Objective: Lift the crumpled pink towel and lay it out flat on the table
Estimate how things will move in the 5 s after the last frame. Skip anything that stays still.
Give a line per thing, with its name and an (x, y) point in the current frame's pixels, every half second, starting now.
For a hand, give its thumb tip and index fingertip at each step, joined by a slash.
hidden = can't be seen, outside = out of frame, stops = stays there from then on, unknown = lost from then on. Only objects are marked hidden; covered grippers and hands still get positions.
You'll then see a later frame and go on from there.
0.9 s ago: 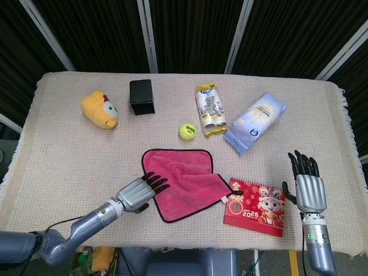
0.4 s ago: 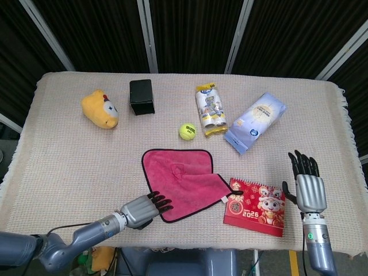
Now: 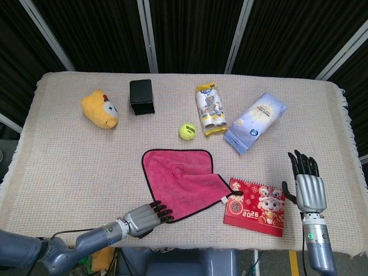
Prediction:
pink towel: (182, 183) (181, 186) (180, 190) (179, 193) (178, 194) (178, 195) (178, 195) (178, 195) (178, 195) (176, 193) (174, 192)
left robot hand: (154, 229)/(174, 218) (150, 235)/(170, 224) (142, 240)/(163, 229) (137, 243)/(158, 232) (132, 245)/(154, 235) (130, 244)/(151, 233) (127, 231)/(152, 207) (131, 196)/(150, 178) (139, 186)/(155, 171) (133, 183)/(150, 168) (130, 184)/(147, 165)

